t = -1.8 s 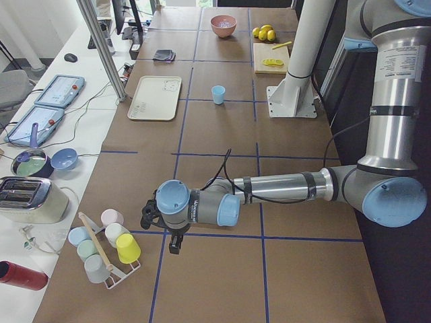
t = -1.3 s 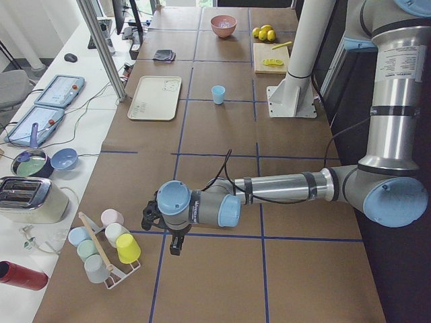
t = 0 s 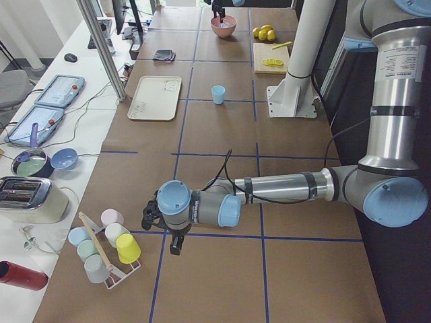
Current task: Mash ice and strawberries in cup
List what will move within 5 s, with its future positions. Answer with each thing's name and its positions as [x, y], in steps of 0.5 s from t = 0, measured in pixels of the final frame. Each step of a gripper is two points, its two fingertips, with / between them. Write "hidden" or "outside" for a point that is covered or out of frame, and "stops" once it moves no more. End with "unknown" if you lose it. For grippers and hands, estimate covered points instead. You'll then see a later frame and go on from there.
robot's right gripper: [221, 23]/[215, 18] [224, 26]/[218, 21] [224, 27]/[219, 23] [222, 26]/[220, 25] [217, 23]/[215, 21] [205, 27]/[204, 25] [202, 50]/[202, 47] [210, 74]/[210, 71] [216, 86]/[216, 82] [218, 89]/[218, 83] [216, 87]/[217, 78]

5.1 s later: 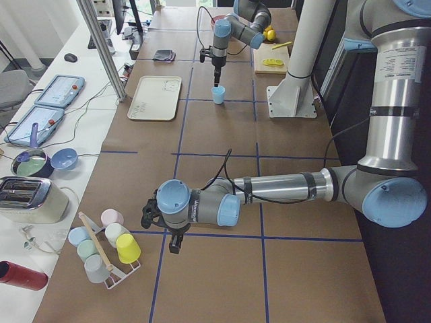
robot's right gripper: [215, 86]/[216, 76] [210, 61]/[209, 52] [212, 35]/[209, 28] [223, 21]/[220, 15] [226, 23]/[224, 17] [226, 24]/[225, 18] [227, 25]/[225, 20] [228, 27]/[227, 22] [228, 27]/[227, 24] [227, 26]/[226, 24] [218, 21]/[218, 19]

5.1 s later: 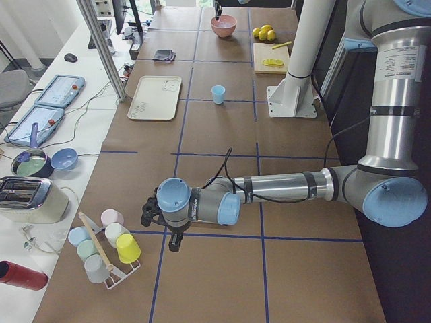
robot's left gripper: [178, 245]/[185, 220] [178, 244]/[185, 220] [176, 240]/[183, 216] [181, 233]/[187, 209] stops
robot's right gripper: [217, 20]/[216, 19] [207, 17]/[207, 15] [203, 31]/[203, 29] [208, 53]/[209, 51] [213, 76]/[214, 74] [213, 88]/[214, 86] [216, 90]/[217, 86] [215, 91]/[218, 82] [210, 80]/[211, 71] [209, 47]/[208, 40] [214, 26]/[211, 19]

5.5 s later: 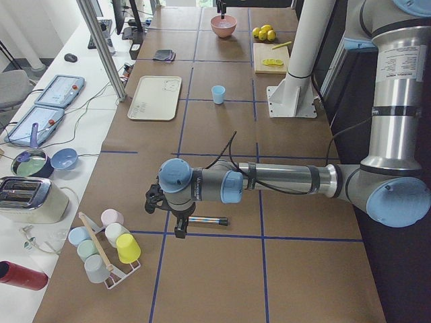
robot's right gripper: [223, 19]/[219, 14] [224, 23]/[220, 18] [227, 22]/[224, 17] [227, 23]/[224, 18] [227, 23]/[225, 20] [225, 22]/[224, 20] [216, 15]/[215, 13] [205, 11]/[205, 9] [204, 35]/[204, 33] [210, 63]/[210, 60] [215, 86]/[215, 83]

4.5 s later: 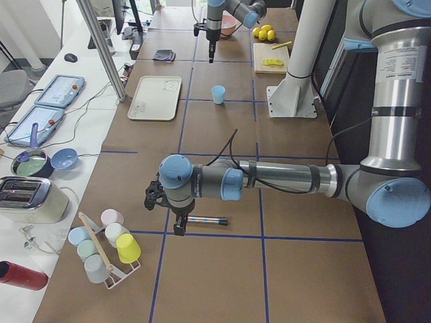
robot's left gripper: [183, 230]/[189, 206] [183, 230]/[189, 206] [183, 230]/[189, 206] [184, 230]/[189, 206] [184, 230]/[189, 206] [184, 230]/[190, 206] [184, 231]/[190, 207] [184, 231]/[190, 207] [184, 230]/[190, 206] [180, 224]/[186, 201] [165, 205]/[175, 183]
robot's right gripper: [210, 62]/[210, 60] [215, 86]/[215, 83] [217, 91]/[217, 88] [217, 92]/[218, 87] [217, 93]/[218, 83] [213, 86]/[214, 76] [202, 54]/[201, 46] [205, 25]/[202, 19] [218, 8]/[215, 3] [224, 6]/[222, 1] [224, 5]/[222, 1]

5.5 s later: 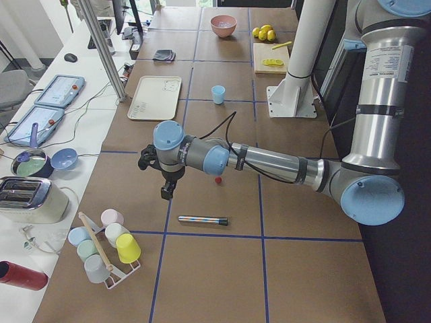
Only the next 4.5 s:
red strawberry: [218, 180] [218, 180] [218, 180] [218, 180] [218, 180] [218, 179] [217, 177] [211, 155] [213, 123] [215, 92]
robot's left gripper: [171, 196]/[180, 176] [189, 186]/[195, 168] [205, 183]/[209, 167] [213, 184]/[216, 169] [217, 187]/[220, 171] [219, 186]/[221, 175] [218, 179]/[219, 174] [212, 156]/[213, 151] [207, 118]/[208, 114] [216, 95]/[216, 91]

